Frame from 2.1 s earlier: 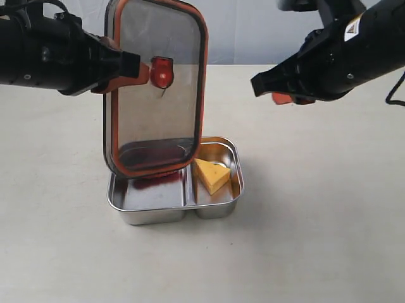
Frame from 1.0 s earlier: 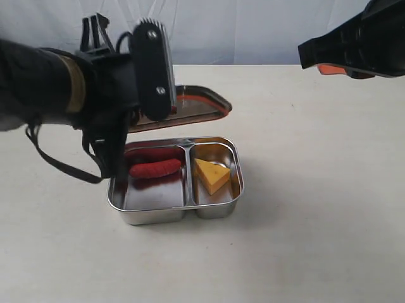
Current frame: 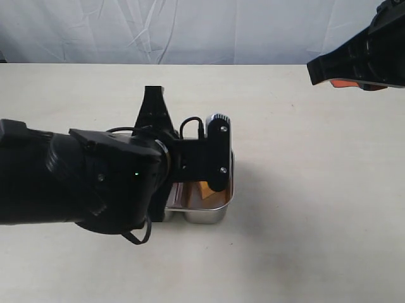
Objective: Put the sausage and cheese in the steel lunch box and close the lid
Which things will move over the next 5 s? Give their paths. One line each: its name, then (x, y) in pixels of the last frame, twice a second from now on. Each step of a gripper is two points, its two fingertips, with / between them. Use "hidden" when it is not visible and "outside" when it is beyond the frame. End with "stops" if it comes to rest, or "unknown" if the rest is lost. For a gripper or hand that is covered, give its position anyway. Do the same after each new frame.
tinted lid with orange valve: (161, 163) (160, 170) (158, 174) (157, 179) (154, 184) (153, 188) (152, 190) (152, 188) (154, 182) (158, 177) (160, 177)
robot's left gripper: (164, 143)/(164, 153) (165, 162)/(165, 172) (166, 170)/(166, 181) (166, 181)/(168, 208) (163, 191)/(164, 218) (161, 199)/(161, 229) (155, 207)/(157, 247) (152, 196)/(153, 236) (150, 195)/(151, 235) (163, 173)/(166, 214) (161, 173)/(163, 213)
robot's right gripper: (332, 78)/(332, 78) (332, 78)/(332, 78) (332, 78)/(332, 78) (334, 81)/(334, 81) (335, 85)/(335, 85) (333, 86)/(333, 86) (332, 87)/(332, 87) (332, 87)/(332, 87) (332, 88)/(332, 88) (335, 93)/(335, 93) (335, 93)/(335, 93)

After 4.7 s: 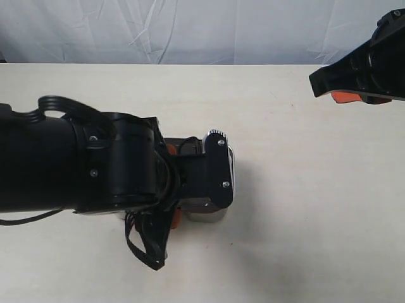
tinted lid with orange valve: (159, 177) (160, 177) (160, 177) (160, 177) (160, 177) (161, 177) (165, 176) (167, 175) (168, 175) stops
robot's left gripper: (165, 173)/(167, 213) (146, 167)/(151, 208) (59, 152)/(59, 153) (42, 172)/(43, 172) (61, 193)/(61, 193) (71, 196)/(71, 196) (86, 198)/(86, 198) (89, 195)/(90, 196) (90, 194)/(91, 194) (90, 194)/(91, 194) (92, 191)/(93, 191)
robot's right gripper: (336, 94)/(336, 94) (337, 91)/(337, 91) (337, 92)/(337, 92) (337, 92)/(337, 92) (338, 92)/(338, 92) (341, 90)/(341, 90) (342, 90)/(342, 90) (342, 92)/(342, 92) (333, 155)/(333, 155) (282, 208)/(282, 208) (271, 216)/(271, 216)

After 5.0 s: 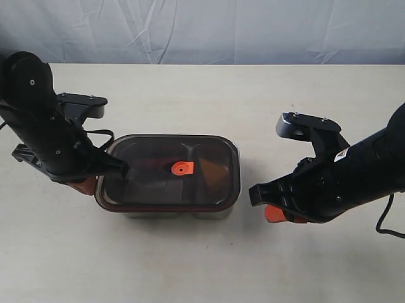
robot's left gripper: (92, 191)/(93, 191) (97, 180)/(98, 180) (98, 181)/(98, 181) (89, 186)/(89, 186) (87, 183)/(87, 183) (85, 185)/(85, 185) (78, 187)/(79, 187) (95, 153)/(95, 154) (115, 167)/(115, 167) (125, 175)/(125, 175) (127, 176)/(127, 176)
robot's right gripper: (271, 216)/(271, 216) (271, 214)/(271, 214) (268, 205)/(268, 205) (266, 211)/(266, 211) (235, 214)/(235, 214) (235, 215)/(235, 215) (251, 214)/(251, 214) (234, 138)/(234, 138) (219, 140)/(219, 140) (221, 155)/(221, 155) (220, 162)/(220, 162)

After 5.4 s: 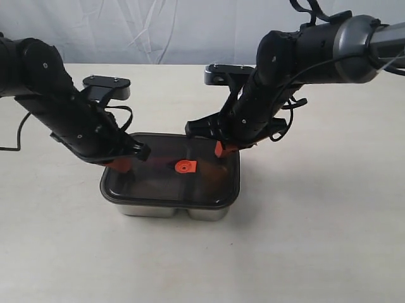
robot's left gripper: (125, 169)/(125, 169) outside outside outside outside outside outside outside outside outside outside
robot's right gripper: (220, 155)/(220, 155) (280, 115)/(280, 115) (327, 127)/(327, 127) outside outside outside outside stops

